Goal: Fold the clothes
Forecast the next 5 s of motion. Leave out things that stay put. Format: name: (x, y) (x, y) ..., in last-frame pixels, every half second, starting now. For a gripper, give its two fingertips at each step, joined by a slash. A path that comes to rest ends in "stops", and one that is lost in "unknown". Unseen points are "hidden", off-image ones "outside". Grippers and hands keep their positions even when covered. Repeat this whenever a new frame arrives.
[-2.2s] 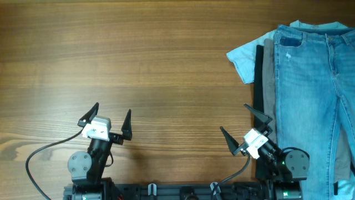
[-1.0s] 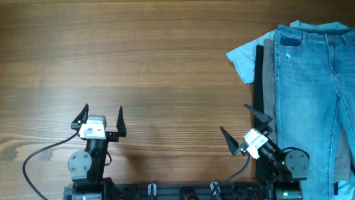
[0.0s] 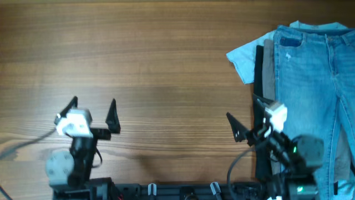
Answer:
light blue jeans: (315, 106) (315, 106) (315, 106) (316, 106) (288, 108) (222, 116) (202, 120) (200, 119) (195, 118) stops
robot's left gripper: (78, 97)/(112, 99) (85, 81)/(116, 81) (91, 89)/(121, 88) (93, 89)/(121, 88) (93, 91)/(122, 89) (29, 90)/(71, 78) (95, 67)/(121, 61) (120, 74)/(126, 74) (94, 79)/(94, 79) (96, 75)/(104, 71) (106, 82)/(117, 81)
robot's right gripper: (228, 112)/(252, 94) (231, 59)/(254, 62) (284, 47)/(297, 53) (279, 54)/(283, 56) (294, 44)/(294, 44) (112, 117)/(124, 97) (215, 33)/(240, 32) (219, 44)/(243, 45) (218, 44)/(243, 46) (218, 45)/(242, 47) (218, 50)/(243, 52)

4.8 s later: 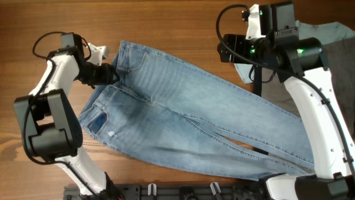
light blue jeans: (195, 118) (195, 118) (194, 119) (138, 123) (135, 123) (114, 125) (106, 123) (108, 117) (110, 112) stops
robot's left gripper: (107, 79)/(119, 78) (110, 85)/(117, 84) (107, 83)/(107, 83) (27, 97)/(30, 92) (127, 73)/(127, 73) (73, 73)/(73, 73) (59, 83)/(63, 80) (80, 74)/(91, 68) (75, 90)/(89, 83) (7, 139)/(13, 126) (59, 101)/(59, 101)
robot's right gripper: (218, 48)/(243, 50) (219, 51)/(243, 53) (219, 52)/(243, 54) (221, 51)/(245, 53) (220, 52)/(244, 55) (216, 59)/(237, 62) (217, 70)/(220, 70) (208, 47)/(208, 47) (230, 20)/(240, 21) (242, 49)/(262, 53) (232, 62)/(248, 66)

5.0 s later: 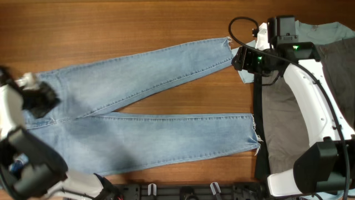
light blue jeans: (110, 112) (112, 112) (115, 102) (116, 99) (114, 97) stops
robot's left gripper: (59, 101)/(59, 101) (95, 75)/(95, 75) (92, 56)/(94, 55) (21, 86)/(21, 86) (13, 93)/(13, 93) (10, 96)/(11, 95) outside/(12, 82) outside (15, 159)/(18, 146) (16, 151)/(16, 151) (10, 121)/(11, 121)
robot's right gripper: (232, 62)/(248, 66) (232, 55)/(248, 59) (232, 61)/(249, 66) (237, 113)/(248, 118) (228, 94)/(229, 95) (243, 117)/(253, 124) (244, 119)/(244, 119) (248, 106)/(249, 106) (248, 105)/(249, 106) (254, 108)/(254, 108) (245, 87)/(245, 87)

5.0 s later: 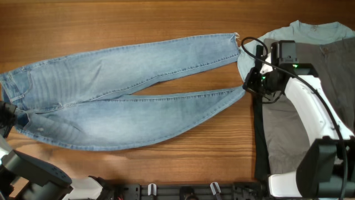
light blue jeans: (114, 94) (114, 94) (114, 95) (115, 95) (116, 96) (118, 94) (120, 89) (113, 91) (109, 86) (105, 89) (104, 88)
robot's left gripper: (10, 121)/(11, 121) (10, 122)/(10, 121) (10, 122)/(10, 121) (11, 121)/(11, 120) (11, 120)/(11, 119) outside outside outside outside (4, 132)/(4, 132) outside
robot's right gripper: (245, 87)/(245, 87) (240, 82)/(249, 86) (237, 66)/(242, 66) (242, 105)/(252, 111) (246, 120)/(246, 121) (257, 91)/(258, 91) (246, 56)/(246, 56) (221, 50)/(221, 50) (208, 36)/(208, 37) (210, 32)/(211, 33) (209, 32)/(210, 34)

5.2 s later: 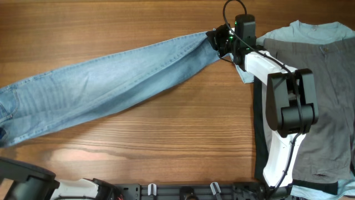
light blue jeans: (103, 87) (103, 85) (103, 84) (104, 84) (105, 84) (105, 84) (106, 80) stops
robot's left gripper: outside outside outside outside (2, 122)/(3, 116) (2, 123)/(4, 116) (2, 125)/(4, 113) outside (10, 108)/(10, 107) outside outside
robot's right gripper: (208, 33)/(208, 34) (207, 30)/(208, 31) (204, 32)/(207, 38) (196, 24)/(202, 29) (163, 62)/(167, 53) (150, 73)/(153, 58) (147, 51)/(147, 51) stops

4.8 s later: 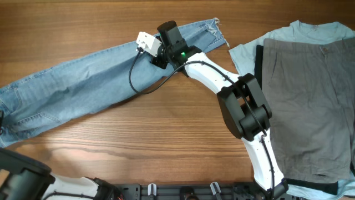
light blue jeans: (104, 81) (104, 81) (104, 80) (102, 79) (102, 79) (102, 82) (101, 85) (99, 90) (97, 94) stops
robot's left gripper: outside (27, 100)/(27, 100) (74, 88)/(74, 88) (69, 94)/(77, 89) (98, 108)/(110, 102) (95, 109)/(108, 101) (90, 128)/(95, 124) (63, 148)/(74, 134) (57, 137)/(68, 121) (49, 132)/(61, 114) (49, 132)/(61, 114)
robot's right gripper: (148, 50)/(148, 50) (148, 51)/(148, 50) (145, 40)/(145, 39) (174, 46)/(195, 34) (207, 49)/(223, 53) (206, 50)/(222, 54) (206, 51)/(222, 54) (193, 57)/(204, 54) (199, 56)/(200, 56) (200, 80)/(208, 79) (202, 75)/(209, 75)

